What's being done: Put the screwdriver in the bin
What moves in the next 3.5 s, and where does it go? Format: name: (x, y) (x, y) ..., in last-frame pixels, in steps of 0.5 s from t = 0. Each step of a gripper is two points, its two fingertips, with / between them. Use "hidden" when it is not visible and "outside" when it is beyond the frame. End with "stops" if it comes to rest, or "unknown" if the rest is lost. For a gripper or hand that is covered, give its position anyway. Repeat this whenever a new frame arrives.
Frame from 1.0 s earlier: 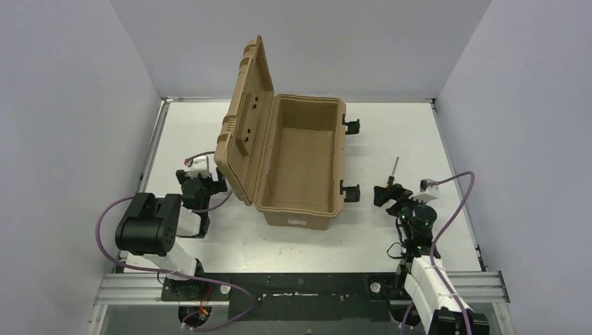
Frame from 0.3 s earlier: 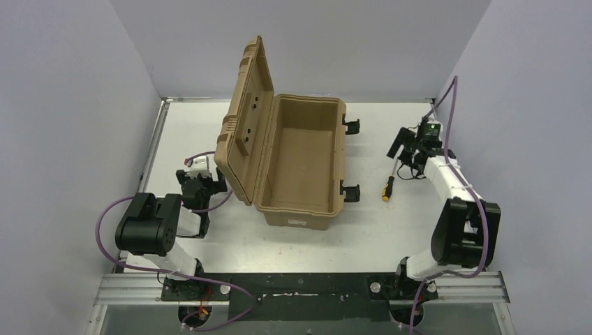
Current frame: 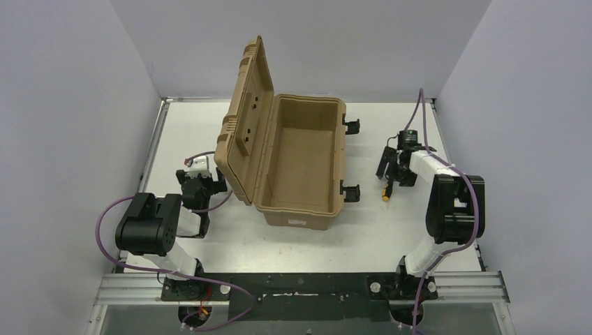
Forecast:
black and yellow screwdriver: (391, 180) (390, 162) (355, 99) (300, 150) (303, 169) stops
right gripper: (379, 177)/(403, 184) (386, 167)/(393, 169) (350, 110)/(358, 114) (297, 160)/(305, 160) (298, 175)/(308, 175) (298, 155)/(326, 157) (367, 126)/(389, 135) (380, 178)/(401, 186)

